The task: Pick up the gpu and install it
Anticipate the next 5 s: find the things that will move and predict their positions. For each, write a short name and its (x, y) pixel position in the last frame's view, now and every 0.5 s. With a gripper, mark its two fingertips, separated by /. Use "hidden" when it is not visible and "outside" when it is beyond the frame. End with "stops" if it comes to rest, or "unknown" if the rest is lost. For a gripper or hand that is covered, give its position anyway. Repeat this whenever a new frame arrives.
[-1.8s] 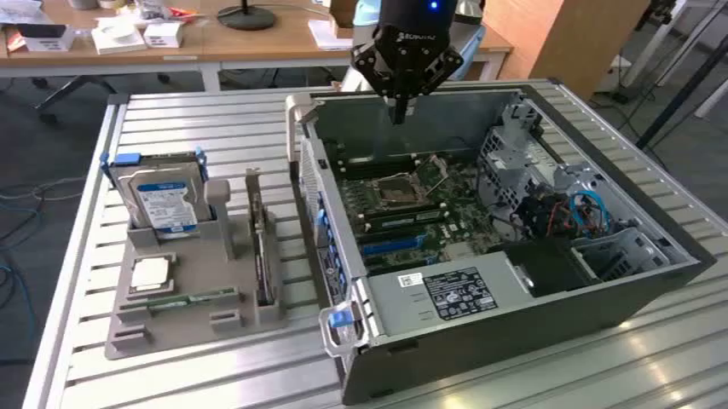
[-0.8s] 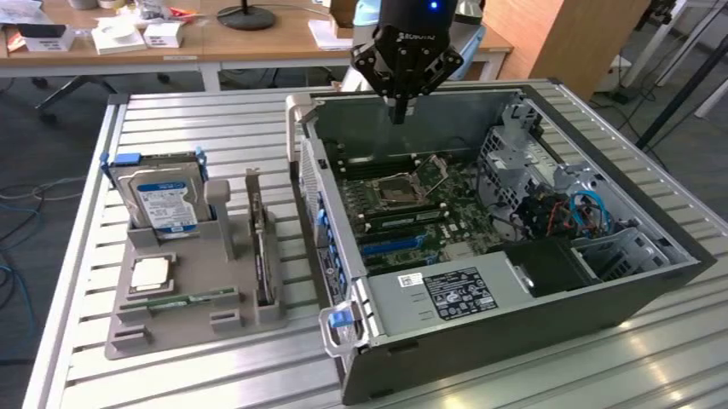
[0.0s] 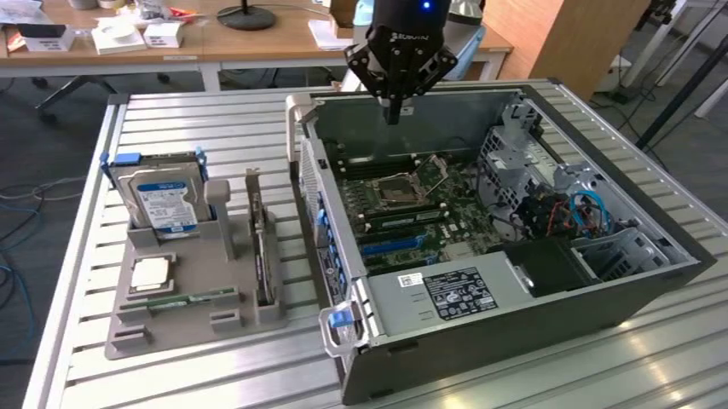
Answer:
gripper: (391, 123)/(391, 123) (384, 123)/(384, 123) (377, 124)/(377, 124) (371, 124)/(370, 124) (366, 125)/(366, 125) (362, 125)/(362, 125) (359, 125)/(359, 125) (355, 126)/(355, 126) (352, 126)/(352, 126) (349, 126)/(348, 126) (344, 127)/(344, 127)

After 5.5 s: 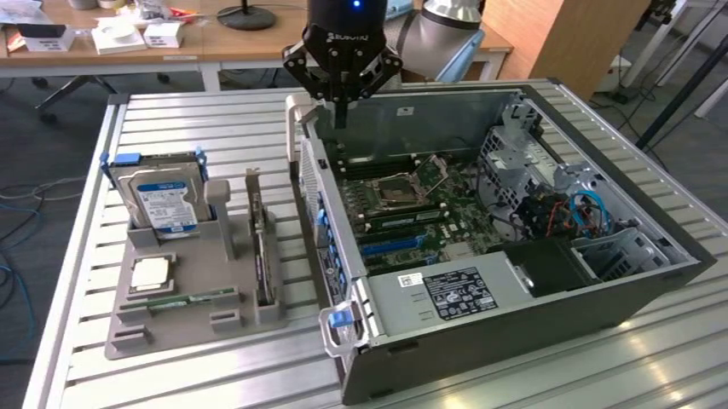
gripper: (338, 127)/(338, 127) (329, 128)/(329, 128) (318, 129)/(317, 129) (307, 130)/(307, 130) (293, 132)/(293, 132) (279, 133)/(279, 133) (267, 134)/(267, 134) (255, 135)/(255, 135) (251, 136)/(251, 136) stops

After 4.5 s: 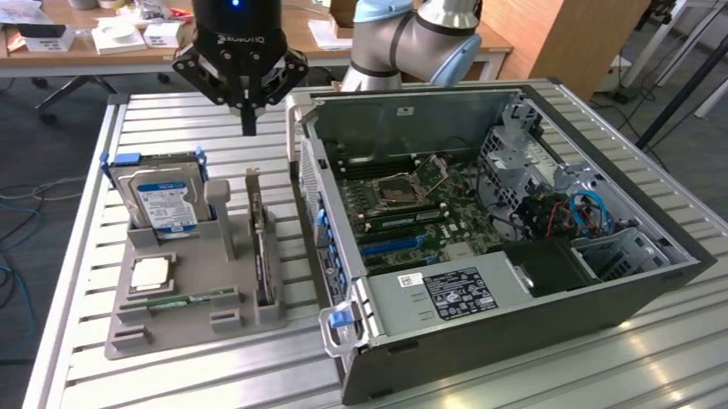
gripper: (251, 136)/(251, 136) (247, 136)/(247, 136) (247, 137)/(247, 137) (248, 144)/(248, 144) (249, 149)/(249, 149) (248, 156)/(248, 156) (247, 163)/(247, 163) stops

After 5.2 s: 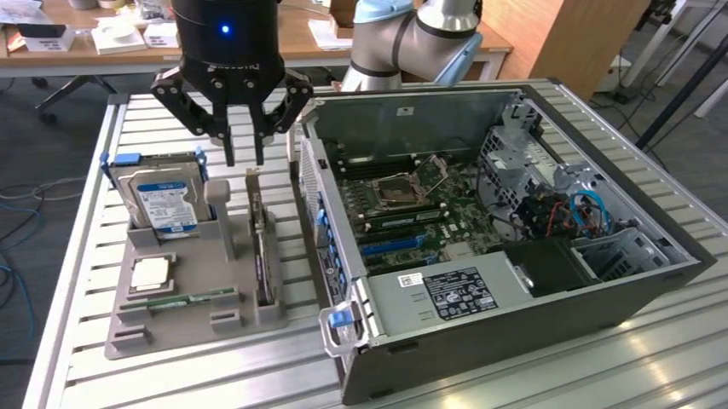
gripper: (255, 165)/(239, 166) (259, 165)/(234, 166) (260, 169)/(235, 170) (261, 175)/(236, 177) (262, 181)/(237, 182) (262, 187)/(238, 188) (263, 193)/(239, 194) (264, 198)/(240, 200) (264, 203)/(241, 205) (265, 209)/(242, 210) (266, 214)/(243, 215)

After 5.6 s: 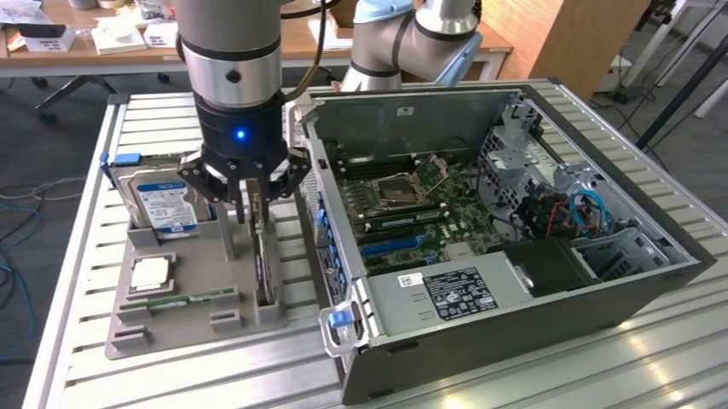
gripper: (266, 219)/(244, 221) (267, 222)/(245, 224) (267, 222)/(245, 224) (270, 221)/(241, 223) (272, 223)/(240, 225) (273, 227)/(240, 230) (273, 232)/(241, 234) (274, 236)/(242, 239) (274, 240)/(243, 243) (275, 244)/(244, 247) (275, 246)/(244, 249)

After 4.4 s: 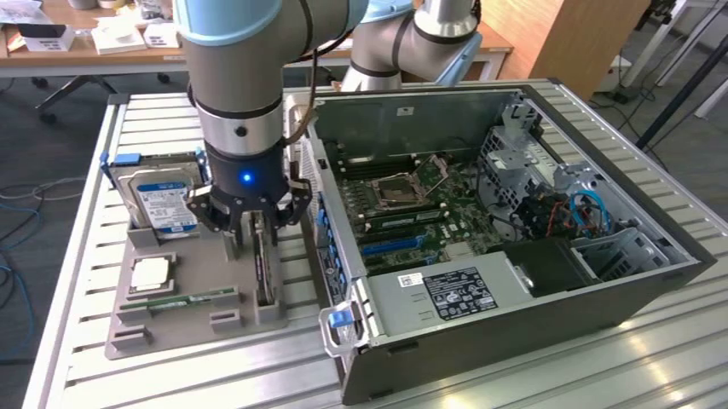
gripper: (275, 243)/(244, 246) (275, 246)/(244, 249) (275, 248)/(245, 251) (275, 250)/(245, 253) (275, 252)/(245, 255) (275, 254)/(245, 258) stops

